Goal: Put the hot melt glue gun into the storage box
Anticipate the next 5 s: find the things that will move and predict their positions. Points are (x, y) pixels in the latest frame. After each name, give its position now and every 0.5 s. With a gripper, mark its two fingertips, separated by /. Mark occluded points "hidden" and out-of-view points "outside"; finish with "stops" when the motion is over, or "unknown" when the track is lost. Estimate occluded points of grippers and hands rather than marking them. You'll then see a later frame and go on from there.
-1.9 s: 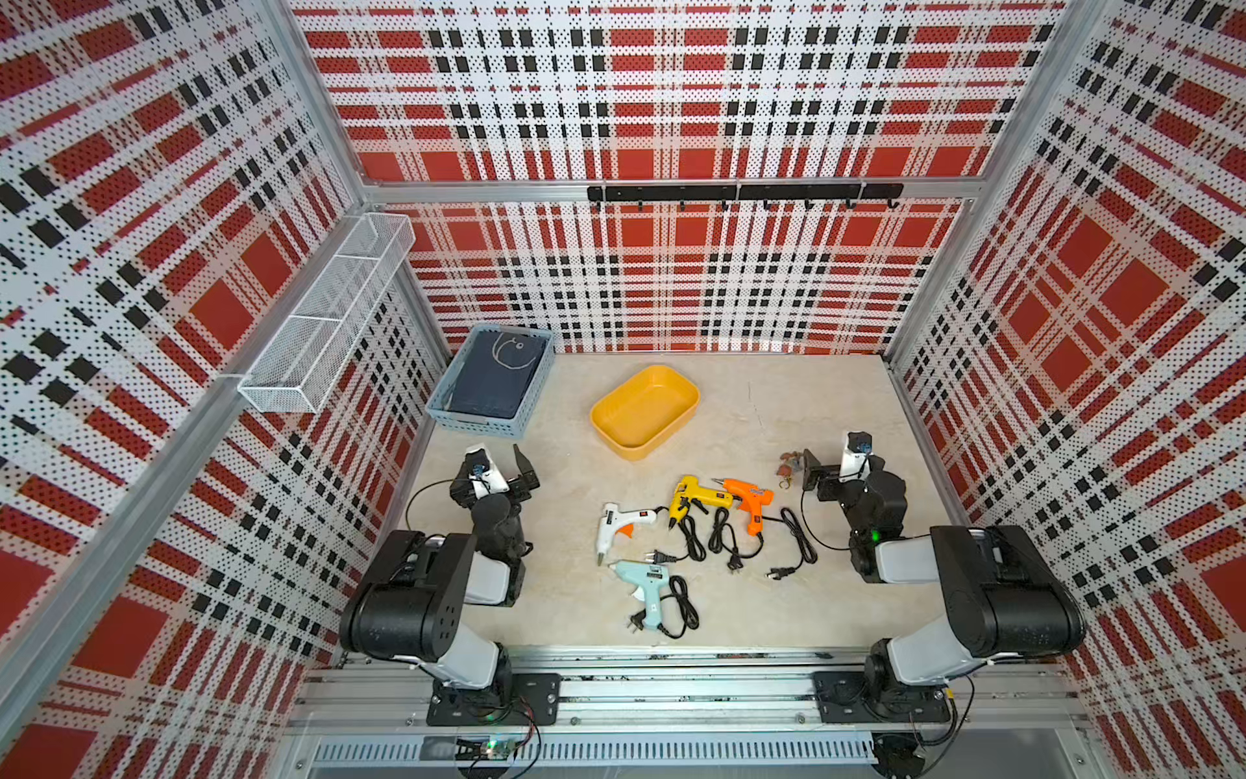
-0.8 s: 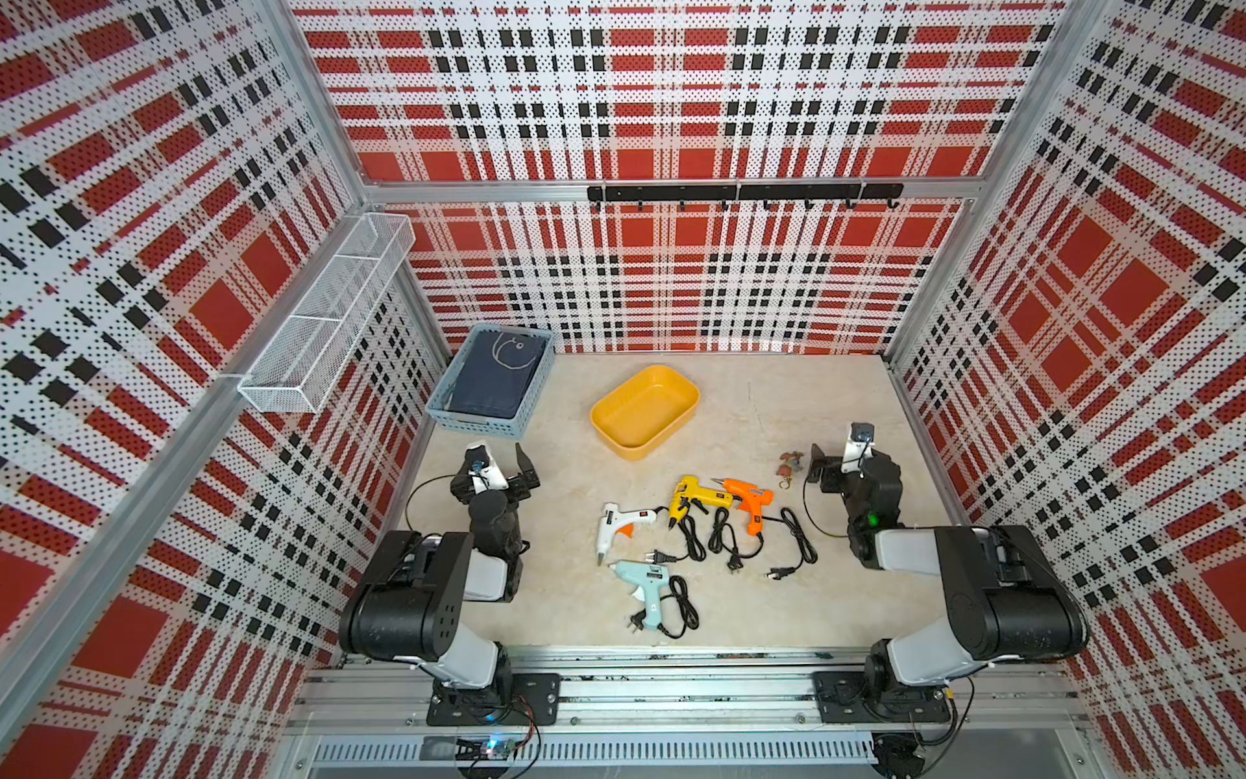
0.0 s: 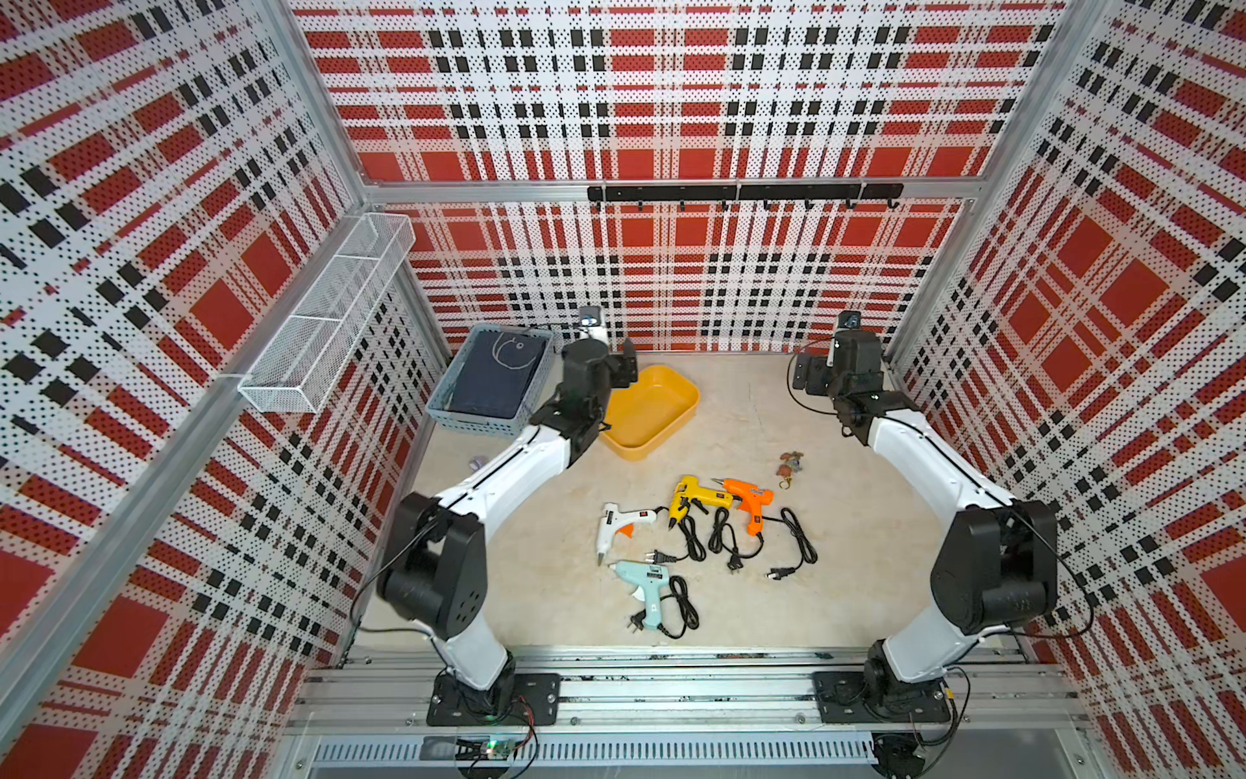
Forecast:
yellow storage box: (644, 411) (644, 411) (648, 411) (657, 409) (647, 411) (665, 433) stops
orange glue gun: (748, 502) (748, 502) (748, 502) (748, 502) (748, 502) (748, 502) (748, 502) (749, 501) (754, 488) (738, 426) (710, 360)
robot's left gripper: (588, 343)/(629, 342) (597, 409)/(625, 393) (599, 435)/(620, 417) (606, 435)/(608, 433) (592, 420)/(595, 419) (609, 437)/(612, 437) (592, 435)/(615, 432) (578, 397)/(602, 391) (566, 395)/(589, 389) (552, 389)/(574, 383) (548, 397)/(570, 391)
robot's right gripper: (801, 362)/(851, 367) (766, 404)/(813, 406) (766, 411)/(813, 414) (769, 417)/(817, 420) (773, 421)/(820, 425) (764, 447)/(810, 457) (736, 486)/(779, 497) (741, 514)/(769, 520) (755, 516)/(767, 518) (767, 396)/(782, 397) (717, 330)/(730, 330)

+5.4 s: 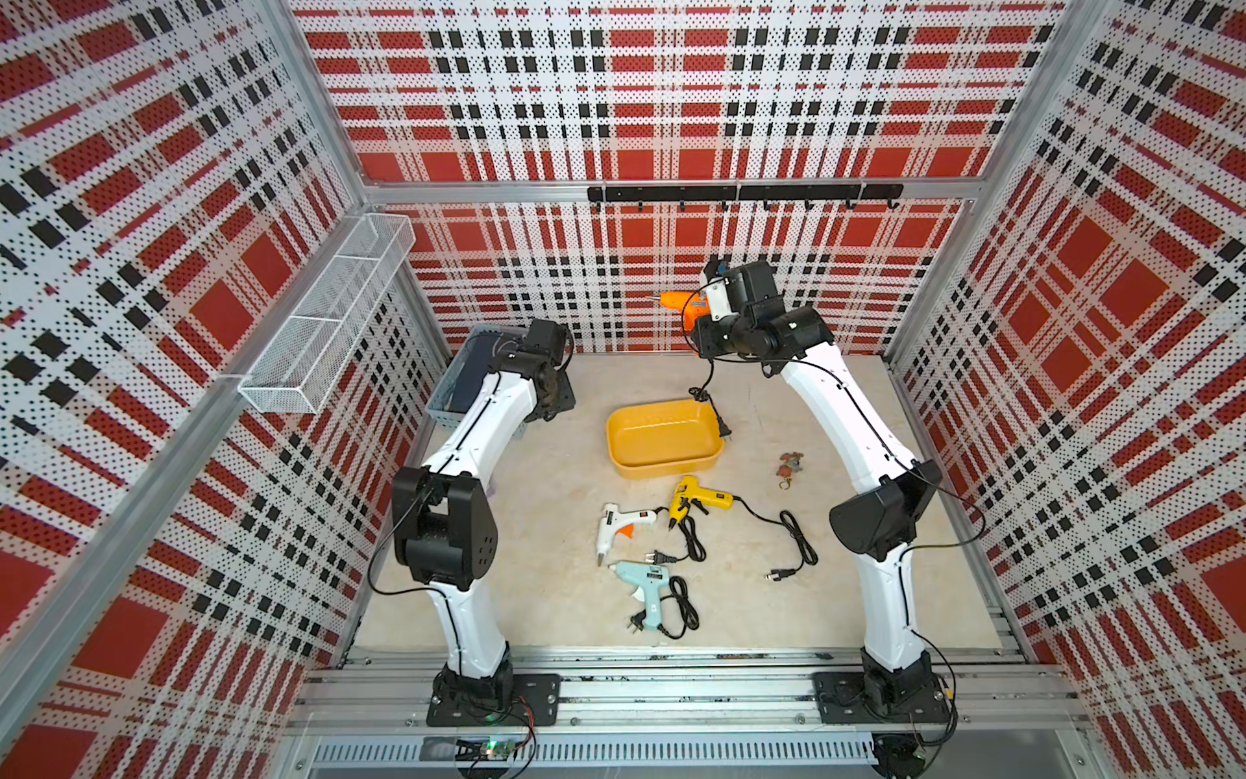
orange glue gun: (689, 312) (671, 351) (664, 412) (659, 435) stops
robot's left gripper: (536, 409)/(559, 401) (531, 417)/(553, 409) (530, 419)/(551, 411) (530, 419)/(552, 411) (529, 419)/(551, 411) (544, 434)/(568, 428) (607, 534)/(636, 535) (590, 521)/(618, 522) (597, 529)/(624, 532) (596, 550)/(631, 554) (593, 560)/(617, 560)
robot's right gripper: (691, 335)/(704, 333) (673, 379)/(684, 376) (676, 424)/(687, 420) (675, 449)/(685, 445) (653, 460)/(676, 449) (665, 425)/(704, 412) (732, 456)/(774, 449) stops

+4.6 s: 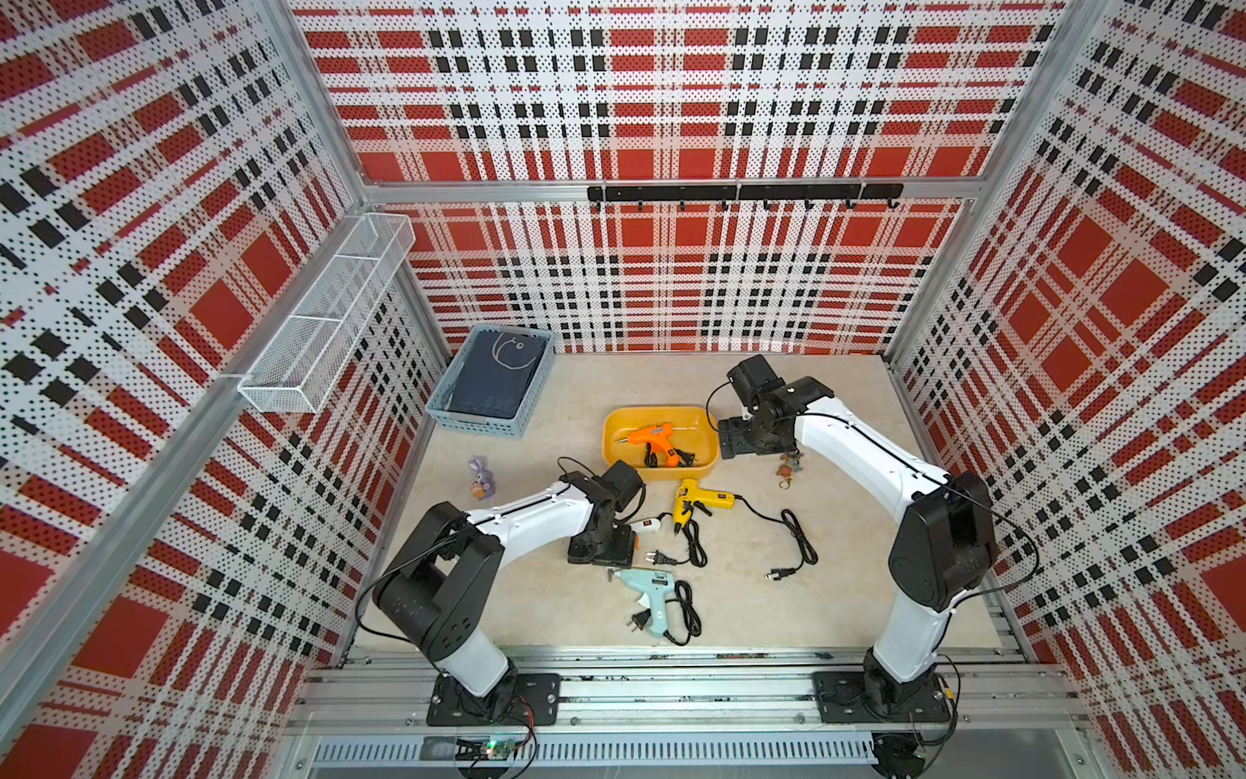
white glue gun: (625, 538) (624, 535) (621, 530) (628, 423) (642, 382) (658, 411) (654, 425) (643, 426) stops
robot's left gripper: (591, 560)/(625, 563) (596, 553)/(620, 555) (598, 541)/(615, 543) (599, 430)/(617, 430) (618, 402)/(634, 401) (637, 427)/(652, 428) (633, 437)/(647, 441) (624, 443)/(648, 448) (625, 426)/(658, 431) (659, 492)/(689, 505) (666, 501)/(686, 513)
robot's right gripper: (726, 447)/(769, 444) (726, 449)/(769, 446) (726, 449)/(769, 446) (724, 449)/(766, 445) (730, 460)/(772, 456) (740, 463)/(784, 461) (745, 466)/(789, 464) (747, 468)/(792, 466) (751, 466)/(796, 464) (760, 462)/(805, 462) (761, 465)/(806, 466)

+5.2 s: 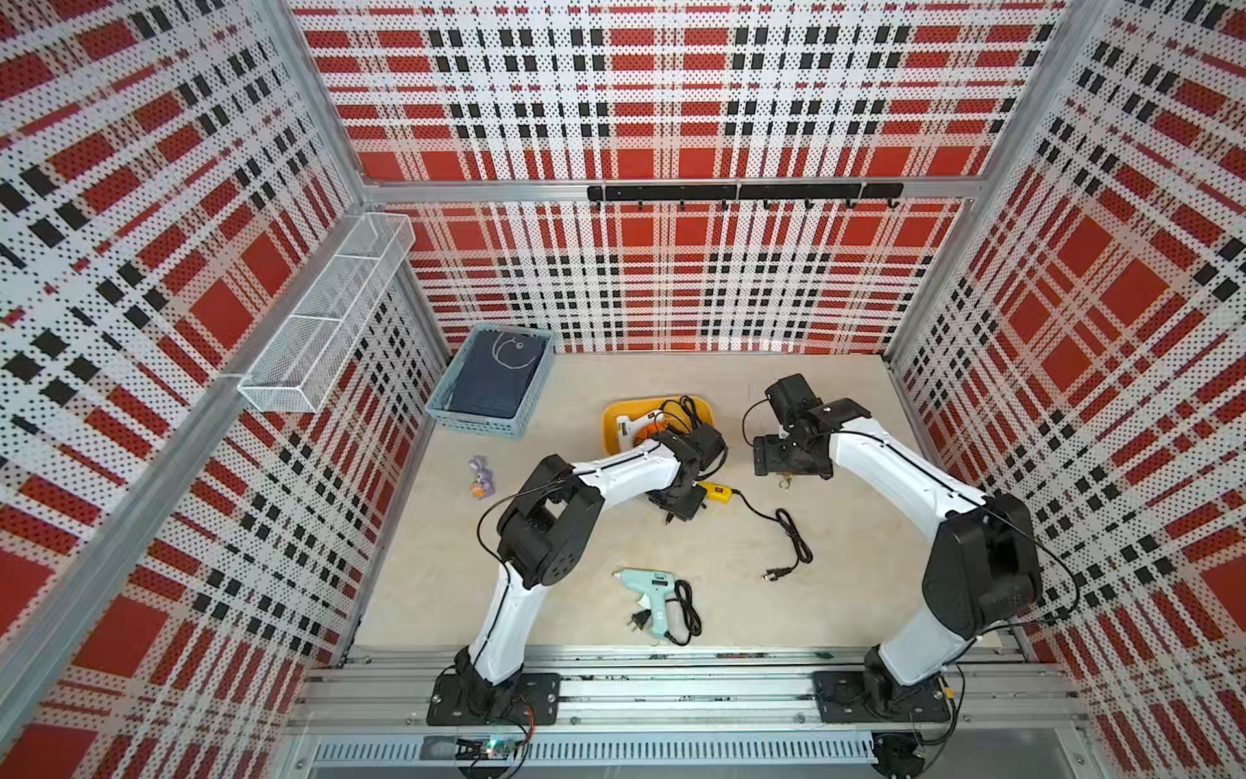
yellow glue gun: (695, 495) (695, 465) (655, 387) (628, 360) (629, 386) (643, 411) (644, 415) (645, 419) (644, 427) stops
robot's left gripper: (668, 503)/(684, 512) (661, 478)/(678, 486) (595, 384)/(615, 385) (594, 375)/(614, 375) (602, 416)/(620, 415) (623, 434)/(641, 434) (625, 439)/(642, 439) (625, 441)/(642, 442) (618, 452)/(646, 455) (621, 416)/(643, 417) (634, 516)/(677, 524)

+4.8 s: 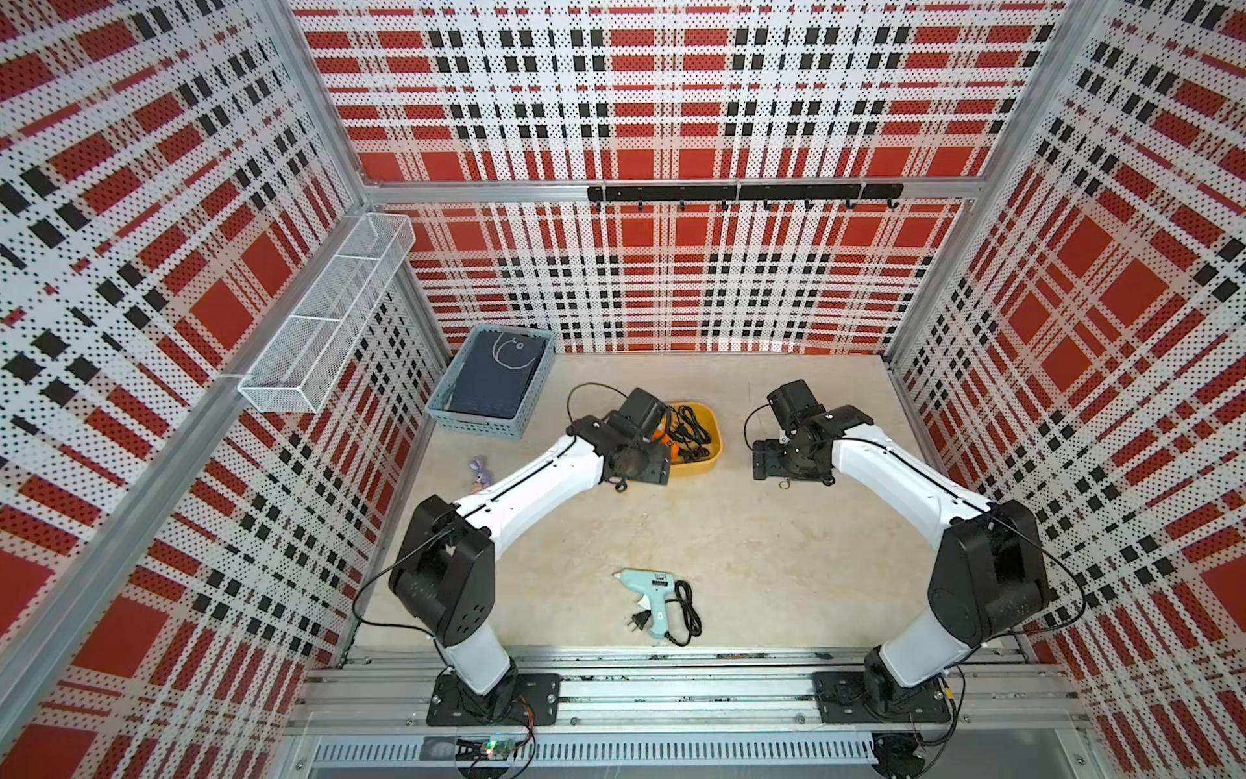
robot's left gripper: (626, 463)/(664, 468) (637, 567)/(681, 576) (646, 597)/(681, 610) (652, 607)/(680, 621) (647, 583)/(679, 605) (614, 545)/(648, 570) (641, 563)/(673, 590) (539, 476)/(576, 457) (500, 494)/(533, 469) (509, 495)/(543, 473) (512, 496)/(547, 476)
robot's right gripper: (759, 469)/(804, 471) (756, 474)/(801, 476) (754, 475)/(798, 475) (753, 478)/(796, 475) (756, 477)/(800, 475) (756, 476)/(799, 474) (748, 477)/(790, 476) (677, 549)/(711, 531) (637, 617)/(671, 591) (625, 618)/(666, 597) (632, 627)/(672, 608)

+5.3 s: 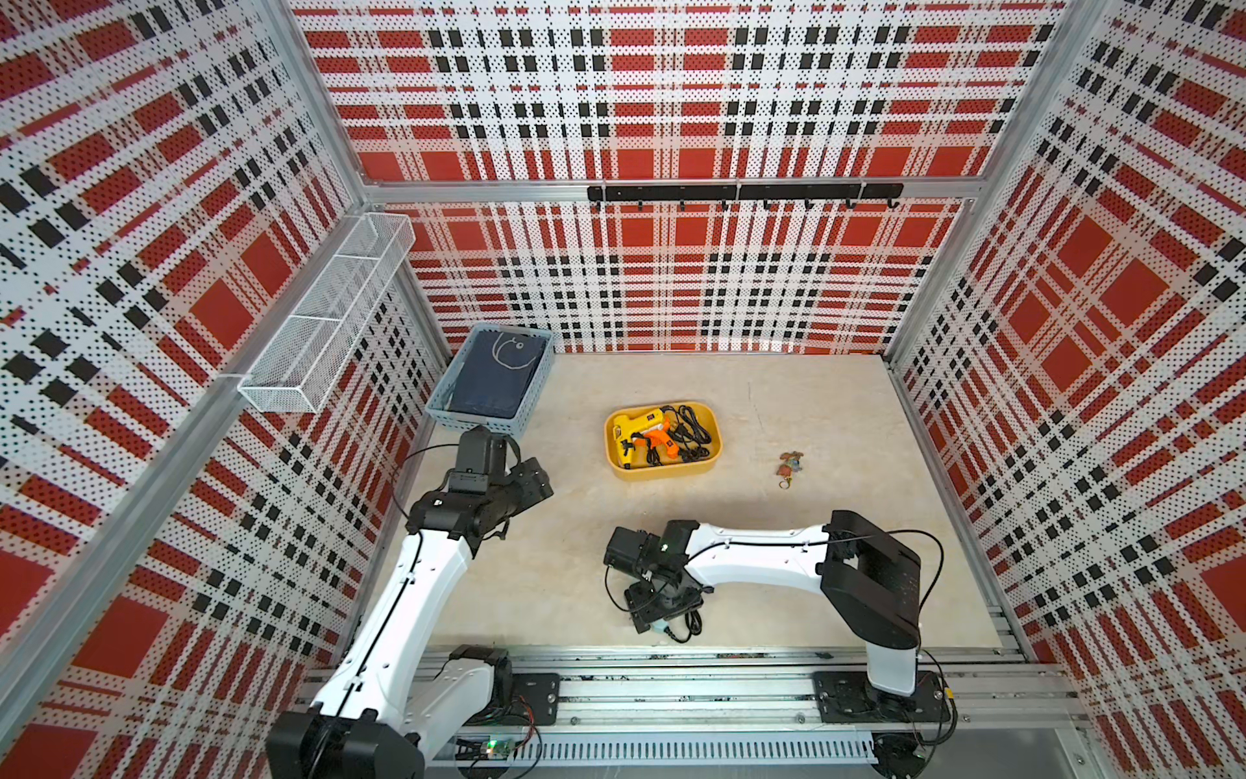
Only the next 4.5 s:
mint green glue gun: (652, 594) (644, 567) (633, 547) (647, 514) (662, 504) (669, 503) (675, 506) (681, 506) (681, 483) (678, 416)
robot's left gripper: (511, 497)/(547, 478) (512, 497)/(546, 478) (547, 500)/(584, 491) (573, 515)/(610, 514) (623, 523)/(660, 538) (629, 510)/(661, 533) (655, 525)/(681, 551) (662, 528)/(682, 550) (647, 506)/(670, 527) (534, 425)/(575, 427)
robot's right gripper: (641, 621)/(677, 607) (653, 600)/(669, 594) (651, 570)/(662, 557) (665, 535)/(672, 520) (669, 531)/(674, 517) (677, 543)/(681, 529) (691, 545)/(694, 531) (699, 542)/(703, 528) (695, 521)/(700, 508) (696, 431)/(702, 415)

